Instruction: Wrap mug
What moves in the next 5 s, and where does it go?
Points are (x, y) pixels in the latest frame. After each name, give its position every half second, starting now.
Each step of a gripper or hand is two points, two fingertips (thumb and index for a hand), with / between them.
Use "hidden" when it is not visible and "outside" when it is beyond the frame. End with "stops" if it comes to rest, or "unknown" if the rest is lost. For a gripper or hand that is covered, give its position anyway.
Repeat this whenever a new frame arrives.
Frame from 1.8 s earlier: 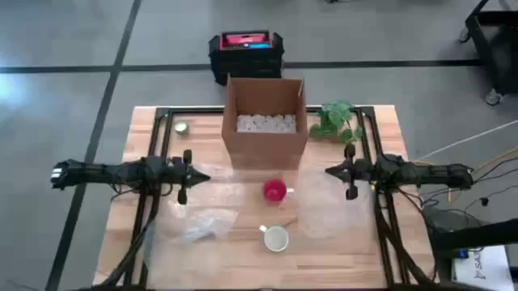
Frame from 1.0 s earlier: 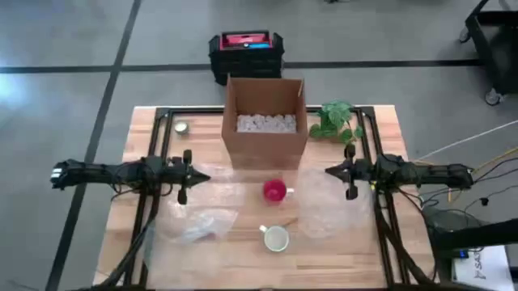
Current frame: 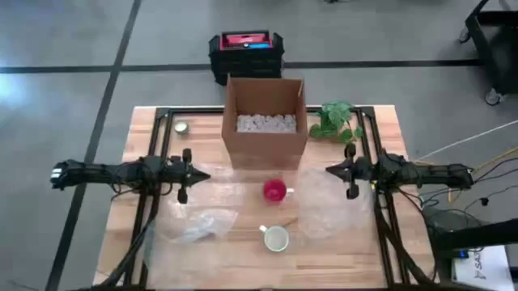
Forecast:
red mug: (276, 191) (276, 191) (276, 191) (276, 191) (276, 191) (276, 191) (276, 191) (276, 188) (286, 176) (315, 145) (322, 157)
left gripper: (210, 177)/(210, 175) (209, 174)/(209, 172) (208, 172)/(208, 169) (210, 168)/(210, 166) stops
right gripper: (325, 169)/(325, 171) (329, 165)/(329, 167) (332, 162)/(332, 164) (314, 173)/(314, 175) (287, 185)/(289, 191) (277, 186)/(282, 198) (276, 187)/(281, 198) (277, 187)/(280, 192) (290, 176)/(291, 180) (317, 147)/(317, 151) (324, 158)/(325, 162)

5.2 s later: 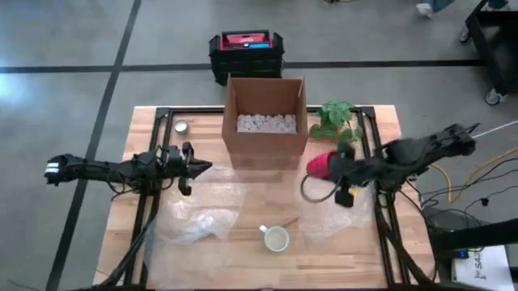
red mug: (322, 166) (321, 200) (310, 197) (297, 192) (283, 188) (272, 185) stops
left gripper: (212, 166)/(212, 163) (218, 165)/(218, 163) (234, 173)/(234, 171) (240, 176)/(240, 174) (242, 177)/(242, 175) stops
right gripper: (325, 167)/(325, 171) (325, 200)/(326, 204) (314, 197)/(315, 201) (302, 191)/(303, 197) (289, 186)/(292, 195) (285, 184)/(288, 196) (316, 196)/(316, 209) (318, 204)/(319, 216) (316, 208)/(316, 212) (317, 204)/(316, 209) (317, 201)/(316, 207)

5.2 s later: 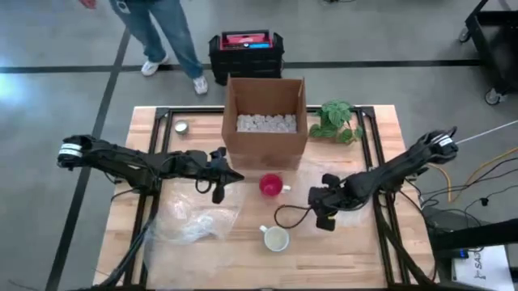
clear bubble wrap sheet: (330, 195) (330, 195) (330, 195) (330, 195) (330, 195) (329, 194) (328, 195) (312, 200) stops
left gripper: (244, 179)/(244, 176) (244, 179)/(244, 176) (244, 179)/(244, 176) (244, 179)/(244, 176) (244, 179)/(244, 176) (244, 179)/(244, 176) (244, 179)/(244, 176) (259, 181)/(259, 179) (267, 185)/(268, 176) (275, 188)/(277, 178) (281, 195)/(283, 190)
right gripper: (317, 200)/(316, 206) (313, 202)/(311, 211) (311, 204)/(310, 212) (309, 207)/(307, 213) (308, 207)/(307, 213) (310, 205)/(310, 208) (315, 188)/(315, 192) (306, 185)/(306, 188) (305, 185)/(305, 188) (304, 185)/(304, 188) (310, 181)/(309, 186)
hand on the left: (94, 6)/(89, 8) (127, 3)/(122, 7) (127, 5)/(124, 9) (78, 17)/(79, 23) (48, 21)/(48, 28) (31, 18)/(28, 27) (47, 31)/(46, 40) (68, 6)/(69, 14) outside outside (159, 13)/(159, 20)
hand on the right: outside outside outside outside outside (16, 55)/(21, 62) (52, 55)/(57, 61) (77, 18)/(82, 26) outside outside outside

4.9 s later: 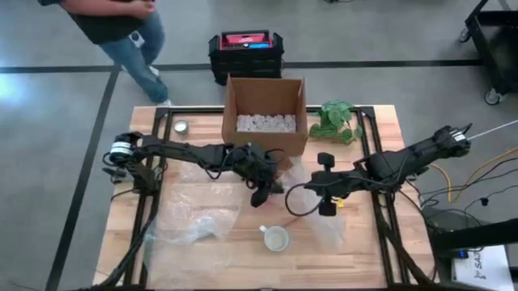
red mug: (273, 185) (273, 185) (273, 185) (273, 185) (273, 185) (273, 185) (273, 185) (273, 185) (273, 185) (273, 185) (292, 187)
clear bubble wrap sheet: (310, 203) (320, 204) (323, 205) (327, 205) (326, 205) (326, 205) (325, 205) (334, 218) (337, 223) stops
left gripper: (282, 192)/(284, 189) (274, 208)/(277, 192) (274, 209)/(278, 192) (275, 209)/(278, 192) (265, 204)/(267, 189) (255, 200)/(256, 186) (244, 195)/(244, 184) (244, 196)/(244, 187) (248, 193)/(248, 184) stops
right gripper: (304, 185)/(304, 188) (332, 166)/(329, 176) (338, 161)/(335, 172) (345, 157)/(340, 168) (335, 173)/(331, 182) (325, 189)/(323, 196) (316, 205)/(314, 210) (322, 221)/(322, 229) (315, 195)/(317, 209) (274, 188)/(278, 200) (293, 191)/(296, 200)
hand on the left: (153, 4)/(153, 11) (181, 49)/(183, 56) (264, 64)/(265, 70) (346, 78)/(348, 85) outside outside outside outside outside outside outside

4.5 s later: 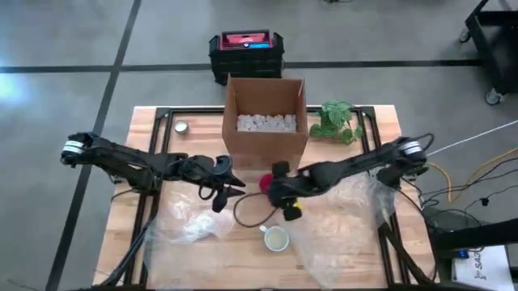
red mug: (273, 185) (292, 187) (311, 190) (331, 193) (333, 192) (319, 193) (323, 203) (333, 201) (342, 199) (337, 198) (338, 199)
clear bubble wrap sheet: (337, 223) (337, 223) (338, 223) (338, 223) (334, 216) (327, 207) (328, 208) (331, 210) stops
right gripper: (274, 188)/(278, 200) (293, 191)/(296, 200) (311, 193)/(313, 199) (330, 196)/(330, 200) (332, 196)/(333, 200) (320, 196)/(321, 200) (325, 204)/(326, 208) (334, 204)/(334, 208) (342, 203)/(342, 207) (338, 201)/(337, 206) (338, 200)/(337, 208)

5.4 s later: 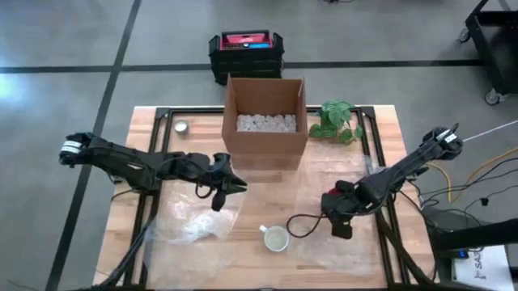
right gripper: (338, 200)/(337, 209) (337, 190)/(334, 202) (340, 177)/(336, 189) (345, 161)/(341, 173) (345, 155)/(339, 166) (335, 150)/(330, 160) (332, 155)/(326, 166) (334, 167)/(328, 181) (324, 225)/(327, 235) (324, 247)/(326, 259) (322, 256)/(322, 270)

